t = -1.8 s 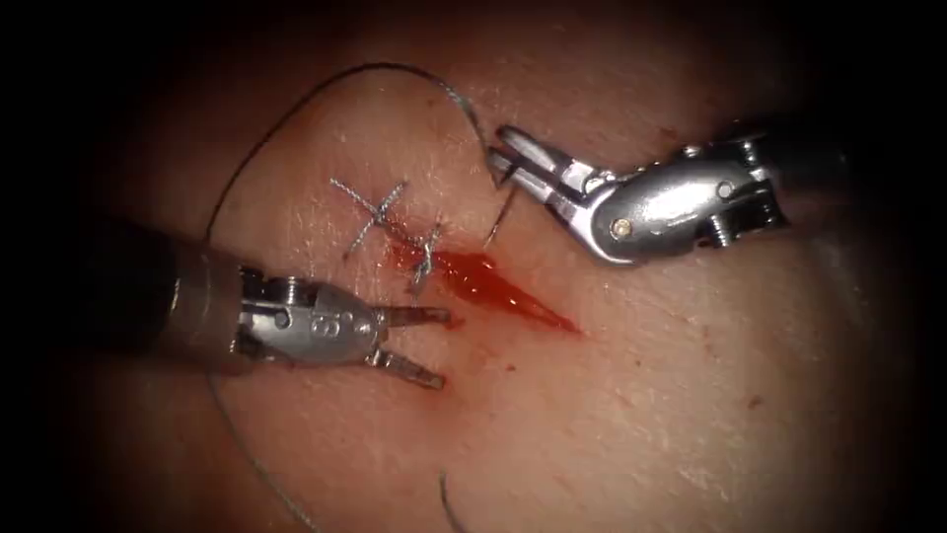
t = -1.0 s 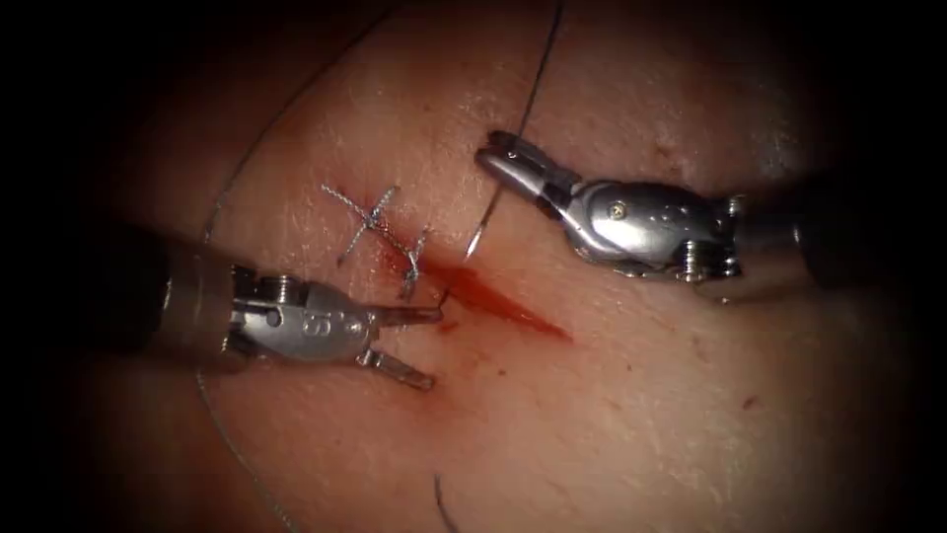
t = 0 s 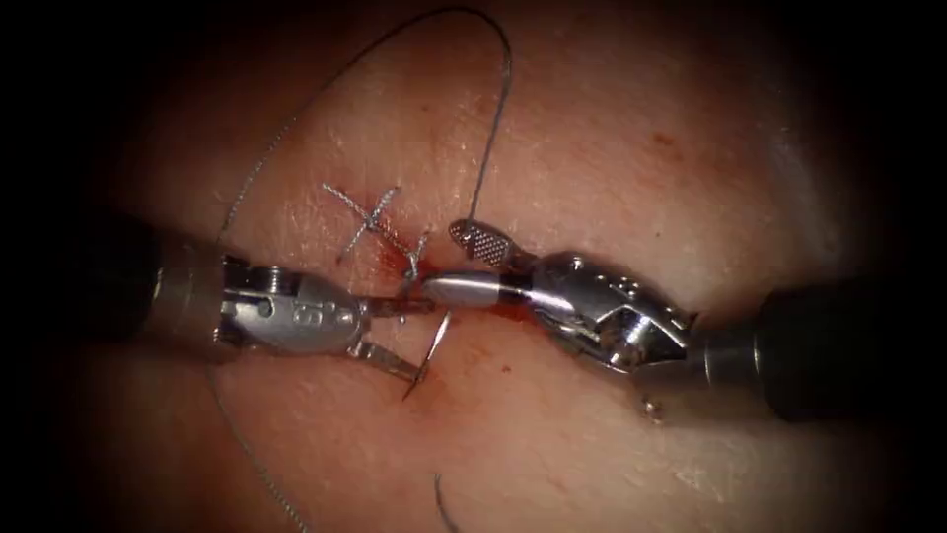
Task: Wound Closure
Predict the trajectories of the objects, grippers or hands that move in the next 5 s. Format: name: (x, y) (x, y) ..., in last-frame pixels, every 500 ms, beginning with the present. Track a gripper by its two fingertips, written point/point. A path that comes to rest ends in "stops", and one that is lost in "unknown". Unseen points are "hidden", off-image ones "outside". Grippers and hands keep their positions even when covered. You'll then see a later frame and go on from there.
curved suture needle: (447, 308) (456, 297) (464, 286) (478, 265) (460, 290) (377, 367) (352, 210) hidden (416, 204) (462, 254) (467, 262)
suture thread: (333, 200) (340, 197) (348, 193) (366, 192) (365, 195) (349, 198) (385, 154) (432, 128) (373, 175) (398, 192) (395, 191)
left gripper: (432, 306)/(420, 378) (440, 303)/(425, 381) (448, 300)/(430, 384) (474, 300)/(464, 372) (458, 356)/(454, 379) (375, 433)/(364, 462) (354, 281)/(346, 318) outside (422, 311)/(420, 348) (481, 365)/(479, 398) (478, 364)/(475, 404)
right gripper: (453, 228)/(422, 287) (474, 219)/(450, 276) (496, 209)/(478, 266) (500, 216)/(486, 271) (497, 222)/(484, 277) (509, 229)/(497, 287) (560, 229)/(551, 301) (572, 211)/(559, 288) (568, 209)/(550, 262) (479, 225)/(459, 269) (444, 228)/(432, 252)

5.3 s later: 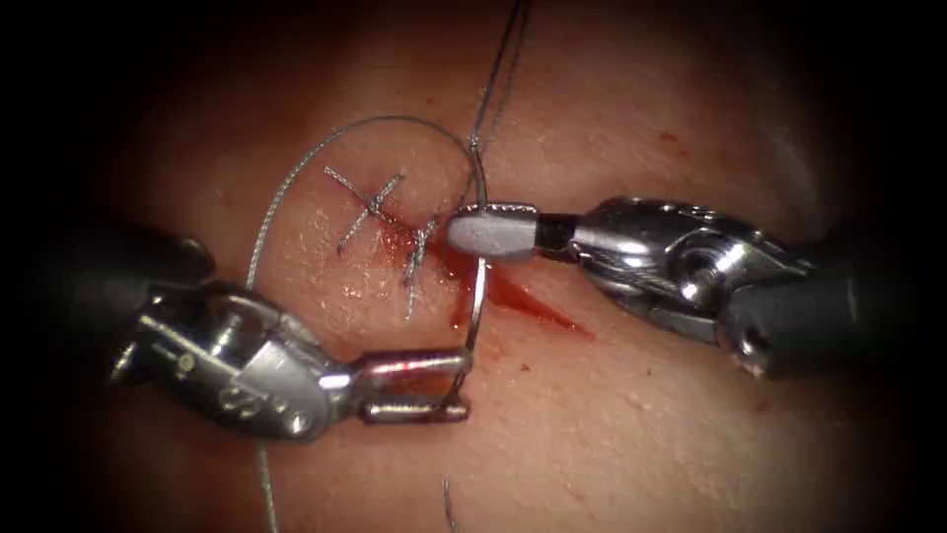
curved suture needle: (478, 269) (513, 232) (524, 184) (530, 194) (535, 202) (536, 204) (533, 205) (517, 206) (497, 222) stops
suture thread: (392, 190) (395, 190) (397, 200) (394, 203) (390, 205) (388, 208) (384, 211) (372, 190) (377, 177) (386, 168) (389, 179)
left gripper: (472, 358)/(469, 410) (416, 259)/(410, 425) (450, 262)/(445, 352) (453, 246)/(448, 304) (460, 240)/(458, 273) (464, 253)/(462, 272) (453, 284)/(448, 296) (430, 287)/(424, 299) (433, 279)/(427, 294) (436, 205)/(413, 307) (433, 256)/(411, 353)
right gripper: (456, 215)/(447, 232) (503, 152)/(494, 172) (522, 117)/(513, 138) (527, 122)/(518, 141) (531, 127)/(522, 147) (534, 131)/(524, 151) (533, 132)/(523, 151) (515, 128)/(506, 146) (489, 151)/(479, 171) (489, 158)/(477, 180) (495, 152)/(483, 174)

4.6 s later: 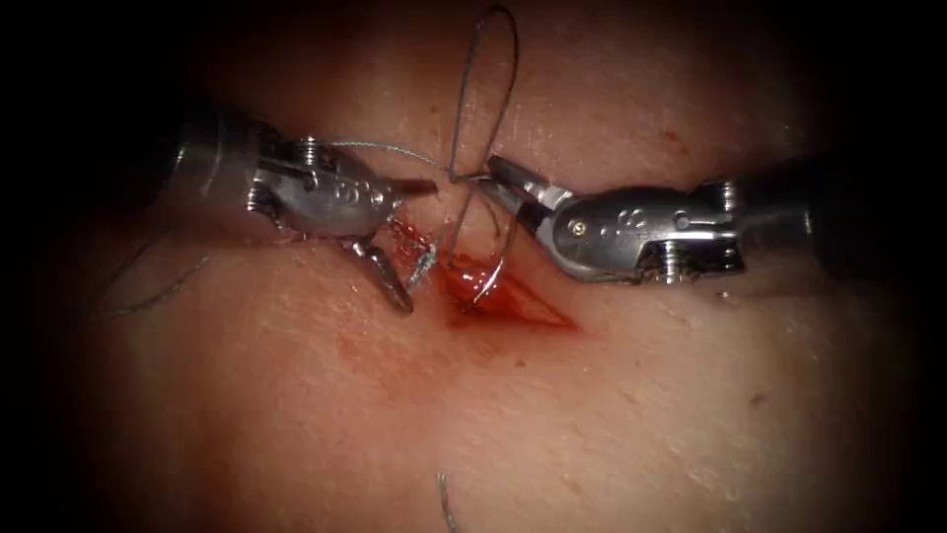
curved suture needle: (497, 231) (502, 226) (506, 221) (505, 228) (521, 209) (512, 216) (499, 218) (483, 216) (488, 213) (485, 213) (479, 212)
suture thread: (388, 166) (390, 183) (392, 200) (389, 200) (395, 195) (386, 195) (376, 197) stops
left gripper: (436, 187)/(408, 311) (432, 274)/(412, 363) (428, 361)/(416, 416) (422, 361)/(410, 416) (422, 366)/(410, 420) (421, 365)/(410, 419) (426, 362)/(416, 417) (435, 359)/(425, 414) (441, 354)/(432, 409) stops
right gripper: (490, 158)/(478, 181) (496, 151)/(484, 172) (503, 144)/(490, 164) (499, 152)/(485, 173) (518, 135)/(505, 155) (506, 142)/(493, 164) (491, 144)/(477, 166) (473, 142)/(459, 165) stops

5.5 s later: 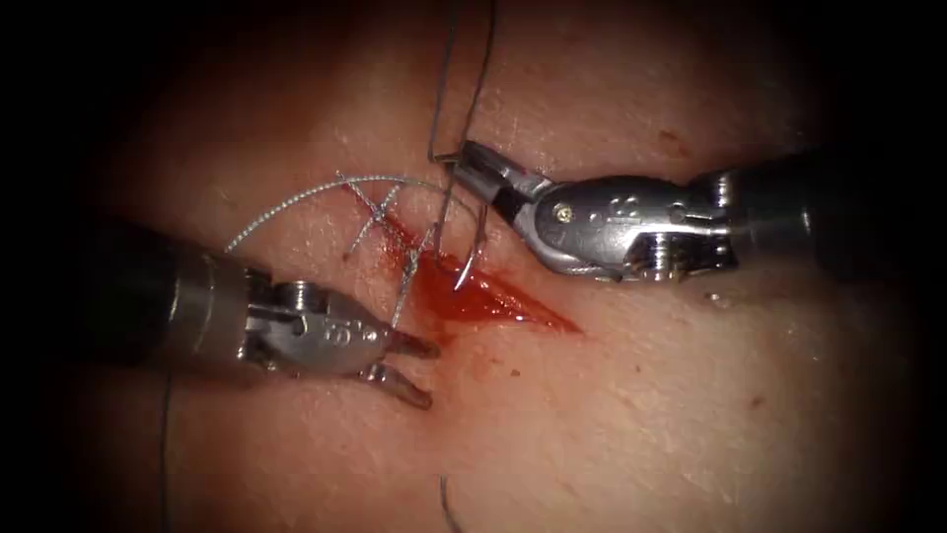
curved suture needle: (469, 222) (462, 240) (457, 246) (448, 265) (441, 286) (449, 284) (457, 281) (465, 279) (473, 277) (467, 283) (448, 308)
suture thread: (367, 194) (370, 194) (390, 186) (413, 183) (430, 184) (433, 177) (435, 170) (438, 165) (442, 163) (438, 165) (425, 175)
left gripper: (440, 352)/(429, 404) (435, 352)/(426, 403) (393, 368)/(384, 418) (370, 372)/(360, 422) (380, 357)/(370, 408) (403, 340)/(390, 394) (426, 323)/(410, 380) (444, 308)/(427, 369) (454, 296)/(440, 364) (454, 316)/(447, 360) (445, 369)/(436, 395)
right gripper: (463, 144)/(450, 167) (454, 160)/(442, 181) (455, 169)/(444, 190) (449, 197)/(438, 217) (445, 234)/(433, 259) (463, 244)/(448, 280) (481, 254)/(462, 301) (498, 273)/(476, 329) (516, 305)/(491, 367) (527, 286)/(505, 352) (561, 250)/(537, 327)

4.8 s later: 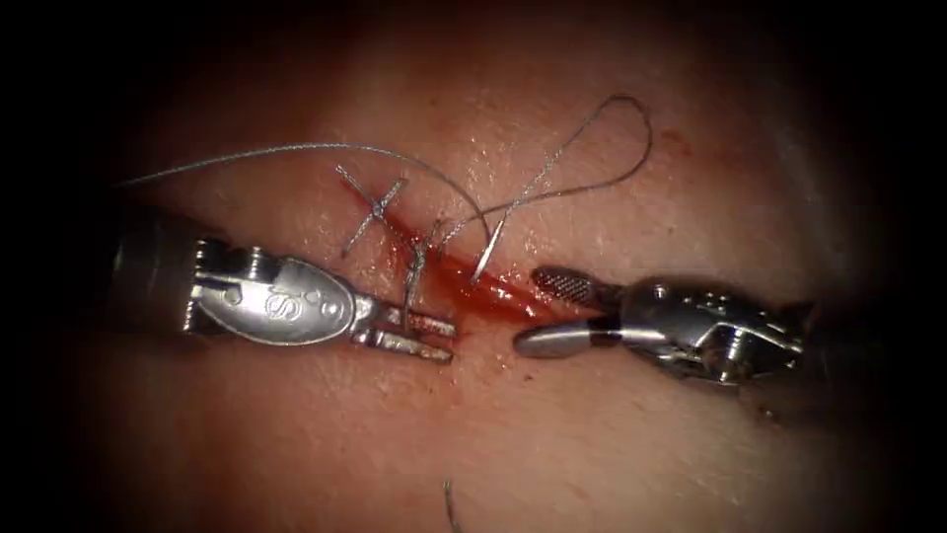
curved suture needle: (463, 287) (410, 372) (349, 295) (310, 142) (287, 47) (280, 84) (264, 188) (226, 200) hidden hidden (160, 155)
suture thread: (435, 166) (411, 179) (378, 181) (364, 172) (366, 160) (372, 163) (402, 200) (394, 278) (519, 173) (525, 165) (531, 157)
left gripper: (454, 329)/(451, 358) (408, 426)/(395, 452) (365, 335)/(349, 375) (311, 168)/(299, 219) (251, 62)/(247, 117) (244, 108)/(241, 161) (234, 249)/(230, 299) (189, 268)/(184, 315) outside outside (132, 191)/(129, 234)
right gripper: (533, 275)/(513, 343) (607, 223)/(578, 299) (625, 241)/(590, 324) (561, 259)/(523, 349) (471, 256)/(438, 330) (427, 290)/(420, 303) (491, 366)/(482, 383) outside (453, 427)/(430, 515) (448, 371)/(432, 426) (443, 315)/(435, 338)

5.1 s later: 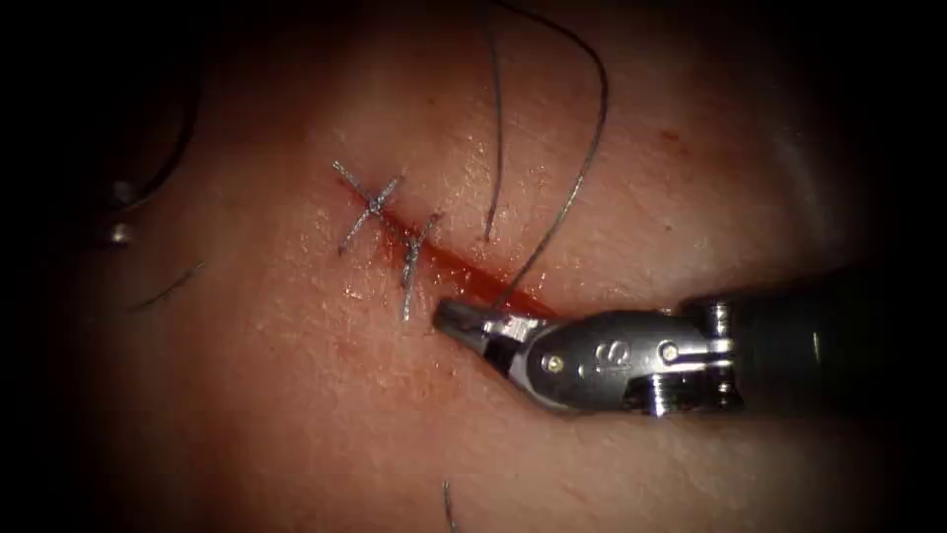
curved suture needle: (160, 155) (228, 246) (263, 296) (270, 293) (276, 287) (283, 281) (287, 288) (289, 299) (288, 306) (284, 305) (280, 304)
suture thread: (533, 155) (500, 229) (506, 287) (532, 294) (531, 290) (530, 286) (530, 288) (530, 296) (523, 292) (507, 270) (491, 249)
left gripper: (132, 191)/(129, 234) (203, 303)/(198, 342) (244, 357)/(239, 393) (250, 354)/(245, 389) (254, 350)/(249, 386) (259, 346)/(253, 383) (263, 353)/(257, 389) (265, 367)/(260, 402) (264, 375)/(260, 409) (259, 372)/(254, 406) (254, 369)/(248, 403)
right gripper: (442, 303)/(435, 320) outside outside outside outside (453, 466)/(436, 531) (429, 344)/(384, 482) (433, 306)/(397, 416) (453, 323)/(429, 396) (491, 401)/(474, 449) (528, 479)/(519, 502)

